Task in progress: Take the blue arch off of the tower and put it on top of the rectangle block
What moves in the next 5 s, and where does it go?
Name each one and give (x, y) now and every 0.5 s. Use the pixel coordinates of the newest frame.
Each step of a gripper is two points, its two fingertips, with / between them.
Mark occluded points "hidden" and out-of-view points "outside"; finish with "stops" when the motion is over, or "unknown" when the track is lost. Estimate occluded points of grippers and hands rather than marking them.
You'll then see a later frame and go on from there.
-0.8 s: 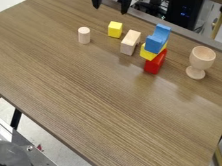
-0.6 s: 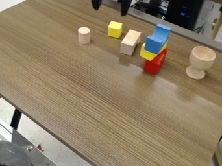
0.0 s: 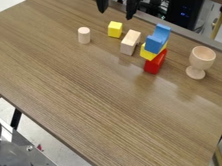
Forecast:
blue arch block: (158, 39) (158, 39) (158, 39) (158, 39) (157, 38) (156, 34) (145, 27) (130, 27) (128, 29) (129, 28) (131, 29)
black robot gripper: (102, 13)/(128, 20) (120, 15)/(147, 24) (133, 30)/(159, 40) (138, 38)/(164, 48) (140, 44)/(160, 51) (141, 44)/(158, 50) (131, 37)/(148, 42) (118, 38)/(135, 41) (115, 40)/(131, 44) (116, 38)/(132, 42) (118, 39)/(134, 43)

